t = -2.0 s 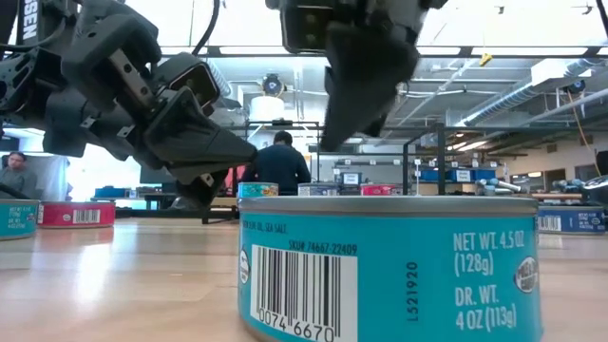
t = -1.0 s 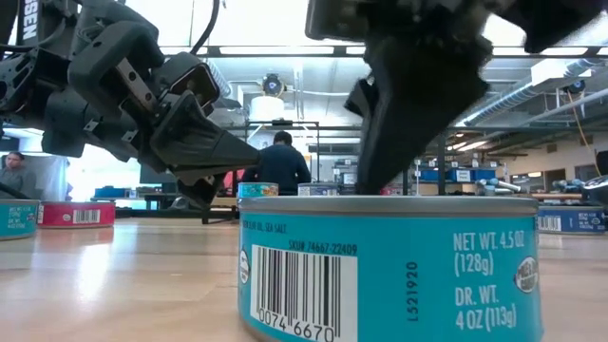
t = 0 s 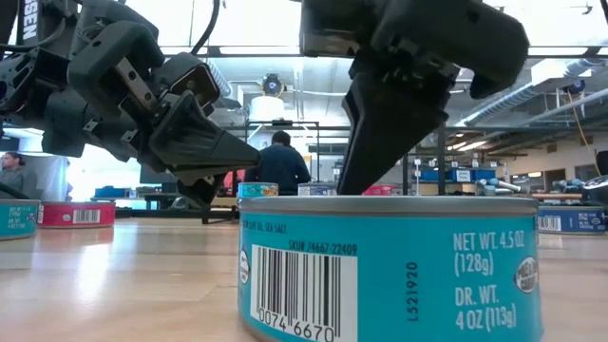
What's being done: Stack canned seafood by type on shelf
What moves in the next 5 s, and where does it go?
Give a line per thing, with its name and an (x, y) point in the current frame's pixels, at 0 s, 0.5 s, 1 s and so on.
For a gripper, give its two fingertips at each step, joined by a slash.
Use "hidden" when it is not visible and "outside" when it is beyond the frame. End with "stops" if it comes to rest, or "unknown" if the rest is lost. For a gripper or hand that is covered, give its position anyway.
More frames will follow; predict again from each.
robot's left gripper: (257, 158)/(257, 158) (257, 159)/(257, 159) (257, 159)/(257, 159) (259, 155)/(259, 155) (260, 150)/(260, 150) (255, 165)/(255, 165) (254, 167)/(254, 167) (255, 165)/(255, 165) (264, 166)/(264, 166) (270, 116)/(270, 116) (270, 152)/(270, 152)
robot's right gripper: (352, 197)/(349, 195) (357, 215)/(354, 212) (362, 216)/(362, 216) (334, 174)/(334, 174) (323, 107)/(321, 115) (300, 164)/(302, 170) (310, 192)/(314, 195) (320, 224)/(323, 224) (329, 227)/(329, 227) (312, 133)/(312, 133) (349, 121)/(349, 131)

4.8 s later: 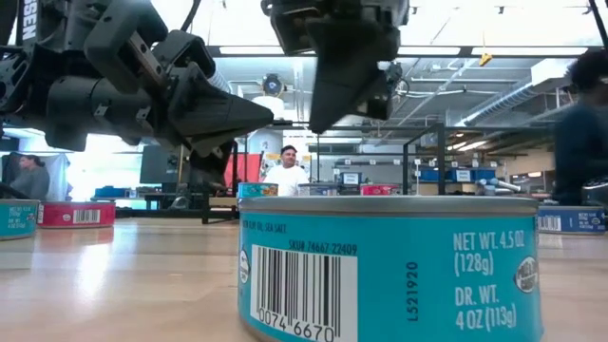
dark blue seafood can: hidden hidden hidden (312, 192) (302, 192) (304, 192) (310, 193) (326, 194) (339, 194) (333, 178) (324, 159)
robot's left gripper: (270, 118)/(270, 118) (293, 168)/(293, 168) (302, 212)/(302, 212) (312, 215)/(312, 215) (303, 223)/(303, 223) (294, 221)/(294, 221) (253, 191)/(253, 191) (245, 194)/(245, 194) stops
robot's right gripper: (323, 124)/(325, 128) (381, 185)/(380, 186) (351, 220)/(351, 220) (315, 176)/(316, 176) (303, 142)/(304, 143) (308, 144)/(311, 147) (306, 113)/(316, 129) (338, 129)/(333, 144) (355, 166)/(341, 173) (340, 151)/(334, 156) (314, 116)/(315, 108)

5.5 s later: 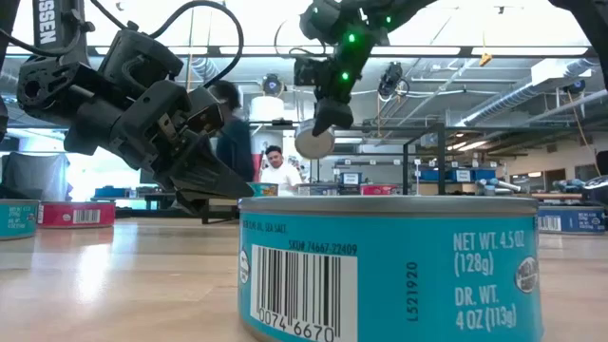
dark blue seafood can: (314, 140) (316, 157) (317, 166) (317, 167) (317, 169) (323, 182) (327, 189) stops
robot's right gripper: (316, 135)/(316, 127) (319, 159)/(318, 150) (318, 164)/(317, 154) (322, 167)/(321, 158) (321, 166)/(321, 158) (321, 164)/(322, 156) (315, 147)/(315, 146) (326, 161)/(326, 161) (326, 184)/(326, 184) (332, 186)/(332, 186) (328, 158)/(328, 158)

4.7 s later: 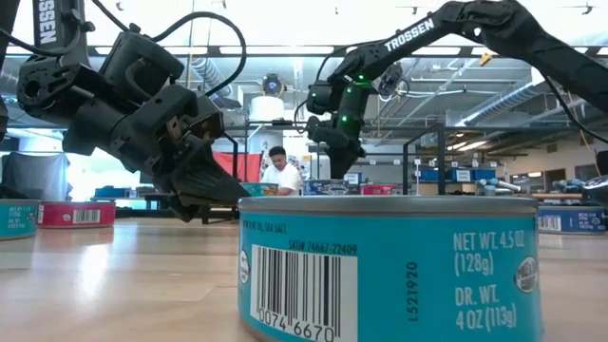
robot's left gripper: (249, 202)/(249, 202) (250, 201)/(249, 201) (249, 201)/(249, 201) (249, 201)/(249, 201) (259, 175)/(259, 175) (265, 142)/(265, 141) (277, 118)/(277, 118) (293, 127)/(293, 127) (293, 135)/(293, 135) stops
robot's right gripper: (334, 184)/(334, 184) (330, 165)/(330, 165) (329, 181)/(329, 181) (316, 172)/(316, 172) (301, 68)/(301, 68) (328, 30)/(328, 30) (468, 101)/(468, 101) (520, 172)/(520, 172) (535, 201)/(535, 201) (506, 191)/(506, 191) (540, 226)/(540, 226)

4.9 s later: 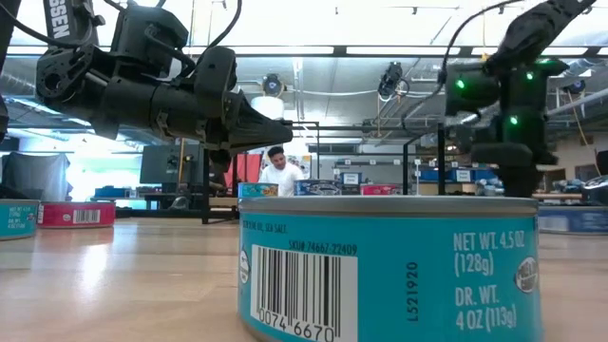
blue can with barcode: (576, 219) (605, 220) stops
pink seafood can: hidden hidden hidden hidden hidden hidden (532, 219) (540, 220) (526, 222) (506, 223) (502, 223)
robot's right gripper: (519, 217)/(519, 217) (545, 208)/(545, 208) (500, 170)/(500, 170) (501, 201)/(501, 201) (504, 211)/(504, 211) (543, 211)/(543, 211) (553, 213)/(553, 213) (571, 215)/(571, 215) (551, 219)/(551, 219) (509, 190)/(513, 191) (532, 168)/(523, 173)

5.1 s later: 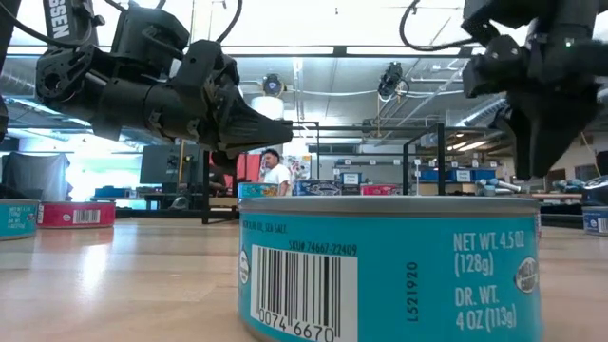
pink seafood can: (502, 223) (502, 223) hidden hidden hidden (459, 175) (457, 148) (449, 167) (424, 198) hidden hidden
robot's left gripper: (292, 136)/(292, 136) (289, 145)/(289, 145) (287, 153)/(287, 153) (286, 154)/(286, 154) (286, 153)/(286, 153) (286, 153)/(286, 153) (286, 153)/(286, 153) (286, 153)/(286, 153) (286, 155)/(286, 154) (279, 157)/(279, 157) (277, 198)/(277, 198)
robot's right gripper: (539, 177)/(525, 181) (548, 211)/(526, 208) (533, 219)/(519, 215) (524, 218)/(522, 218) (497, 182)/(497, 182) (457, 119)/(457, 119) (451, 78)/(451, 79) (456, 97)/(456, 97) (442, 104)/(441, 111) (397, 104)/(393, 118) (367, 231)/(367, 232)

